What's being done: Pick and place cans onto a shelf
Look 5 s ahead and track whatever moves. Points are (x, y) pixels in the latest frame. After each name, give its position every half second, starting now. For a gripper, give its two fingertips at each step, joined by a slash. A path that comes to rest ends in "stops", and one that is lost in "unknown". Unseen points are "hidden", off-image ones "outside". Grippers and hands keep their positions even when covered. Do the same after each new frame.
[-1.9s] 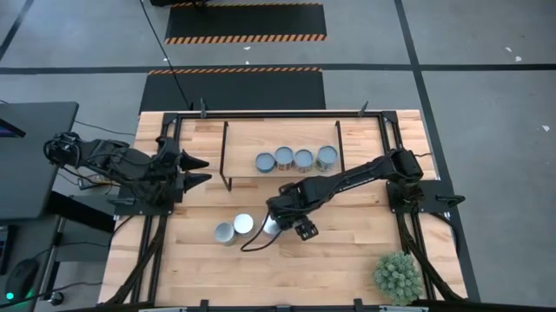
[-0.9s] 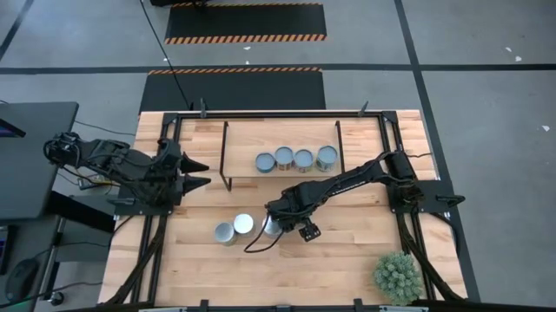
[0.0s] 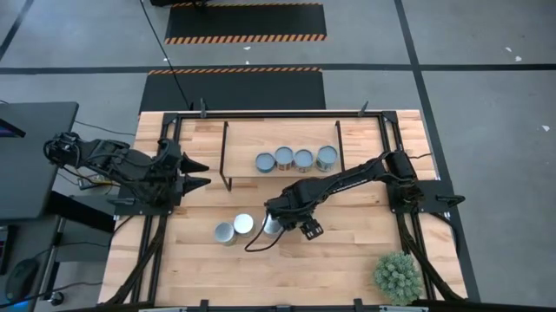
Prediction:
blue and yellow labeled can: (294, 218) (292, 205) (294, 175) (307, 131) (320, 122) (324, 126) (327, 131) (329, 133) (329, 133) (323, 124) (296, 106)
robot's left gripper: (210, 169)/(212, 180) (210, 169)/(212, 180) (210, 169)/(212, 180) (209, 165)/(212, 176) (209, 162)/(212, 173) (209, 161)/(212, 172) (209, 162)/(212, 173) (209, 163)/(212, 174) (209, 164)/(212, 176) (219, 165)/(223, 177) (237, 138)/(245, 159)
robot's right gripper: (305, 227)/(297, 210) (304, 219)/(296, 200) (298, 188)/(293, 168) (308, 135)/(309, 115) (319, 125)/(322, 108) (316, 127)/(328, 115) (317, 134)/(332, 126) (319, 137)/(335, 130) (319, 136)/(335, 130) (314, 124)/(329, 117) (291, 106)/(301, 102)

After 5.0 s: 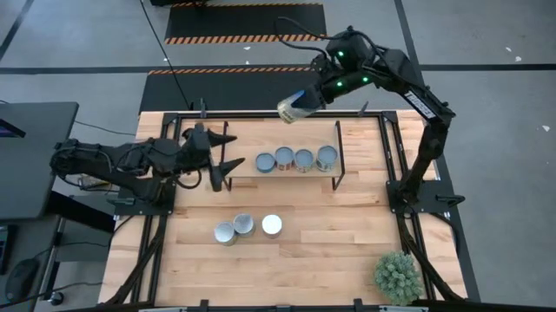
blue and yellow labeled can: (296, 106) (278, 115) (262, 130) (246, 147) (241, 149) (241, 149) (233, 142) (246, 169) (245, 220) (259, 257) (288, 261)
robot's left gripper: (237, 138)/(245, 159) (250, 124)/(261, 152) (249, 120)/(260, 153) (248, 130)/(253, 168) (244, 131)/(248, 164) (245, 132)/(249, 161) (235, 125)/(240, 154) (254, 156)/(254, 180) (256, 213)/(249, 235) (270, 249)/(266, 271) (300, 250)/(299, 271)
robot's right gripper: (291, 106)/(301, 102) (274, 119)/(279, 112) (266, 132)/(265, 125) (244, 146)/(240, 143) (242, 147)/(237, 145) (243, 147)/(238, 145) (249, 141)/(245, 139) (292, 136)/(297, 130) (298, 157)/(308, 147) (292, 201)/(303, 188) (325, 228)/(335, 207)

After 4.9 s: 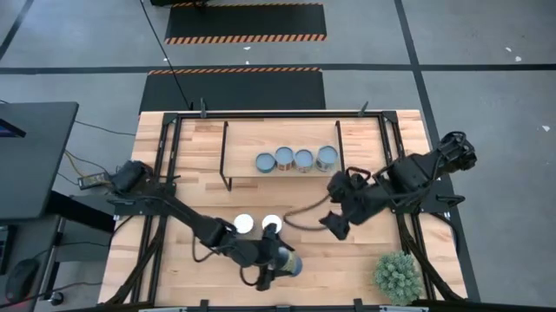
blue and yellow labeled can: (286, 262) (295, 259) (301, 257) (300, 257) (300, 255) (305, 252) (307, 248) stops
robot's left gripper: (294, 251)/(293, 273) (313, 248)/(312, 269) (306, 247)/(304, 267) (305, 249)/(303, 268) (304, 248)/(302, 268) (302, 242)/(302, 265) (300, 238)/(300, 261) (301, 231)/(301, 256) (287, 225)/(290, 252) (269, 224)/(275, 252) (253, 219)/(260, 248)
robot's right gripper: (320, 222)/(332, 203) (342, 242)/(349, 218) (346, 249)/(351, 225) (342, 250)/(348, 226) (342, 251)/(347, 226) (342, 251)/(347, 227) (342, 250)/(347, 225) (337, 258)/(340, 233) (321, 259)/(319, 233) (309, 263)/(303, 237) (309, 261)/(301, 237)

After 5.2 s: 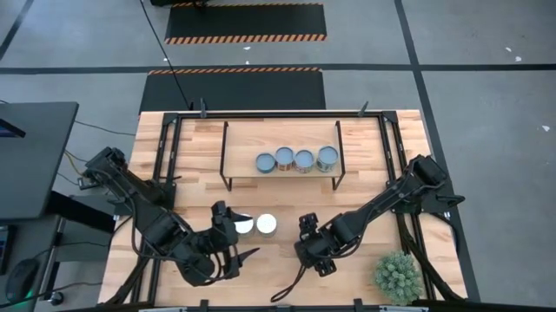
blue and yellow labeled can: (309, 247) (309, 247) (309, 247) (313, 225) (316, 171) (323, 135) (324, 128) (324, 128) stops
robot's left gripper: (252, 218)/(260, 247) (252, 219)/(260, 247) (252, 218)/(260, 247) (243, 209)/(252, 236) (239, 192)/(248, 217) (239, 160)/(248, 181) (255, 149)/(264, 168) (257, 158)/(265, 177) stops
robot's right gripper: (310, 260)/(302, 236) (309, 259)/(302, 237) (308, 257)/(302, 238) (315, 231)/(309, 210) (317, 179)/(319, 156) (323, 136)/(327, 117) (322, 132)/(324, 115) (321, 132)/(322, 115) (323, 137)/(322, 120) (323, 136)/(323, 119) (327, 138)/(326, 118)

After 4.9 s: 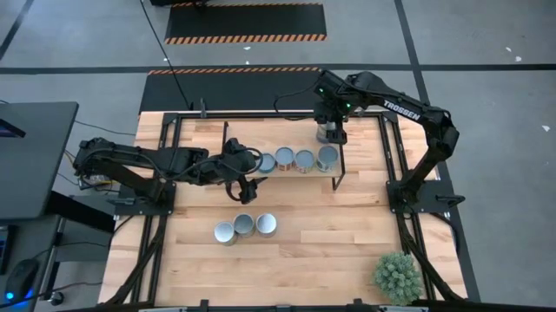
robot's left gripper: (260, 158)/(267, 177) (258, 155)/(265, 174) (259, 155)/(266, 174) (259, 155)/(266, 174) (259, 155)/(266, 174) (259, 155)/(266, 174) (259, 155)/(266, 174) (260, 156)/(267, 176) (246, 158)/(252, 177) (237, 163)/(244, 183) (234, 183)/(238, 203)
robot's right gripper: (326, 139)/(326, 119) (325, 135)/(326, 115) (320, 134)/(329, 117) (320, 134)/(329, 120) (324, 136)/(329, 120) (326, 139)/(325, 121) (326, 141)/(326, 120) (323, 131)/(324, 109) (314, 130)/(317, 106) (288, 164)/(287, 138) (270, 200)/(270, 175)

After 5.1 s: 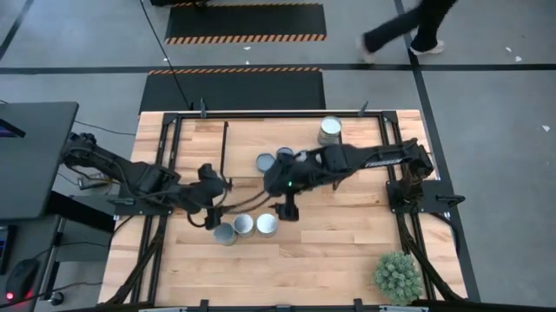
silver-topped can: (267, 225) (267, 225) (267, 225) (267, 225) (267, 225) (267, 225) (267, 225) (266, 223) (264, 207) (267, 165) (289, 133)
robot's left gripper: (233, 186)/(237, 206) (224, 180)/(228, 198) (219, 179)/(223, 195) (219, 179)/(224, 195) (219, 179)/(224, 195) (219, 179)/(224, 195) (219, 179)/(224, 195) (219, 179)/(224, 195) (219, 179)/(224, 195) (219, 178)/(224, 193) (218, 174)/(224, 189)
robot's right gripper: (269, 207)/(269, 181) (256, 220)/(258, 195) (245, 226)/(246, 201) (251, 232)/(251, 207) (265, 237)/(262, 213) (266, 239)/(265, 216) (262, 238)/(263, 218) (264, 237)/(263, 219) (266, 224)/(262, 204) (268, 174)/(267, 152) (286, 136)/(287, 117)

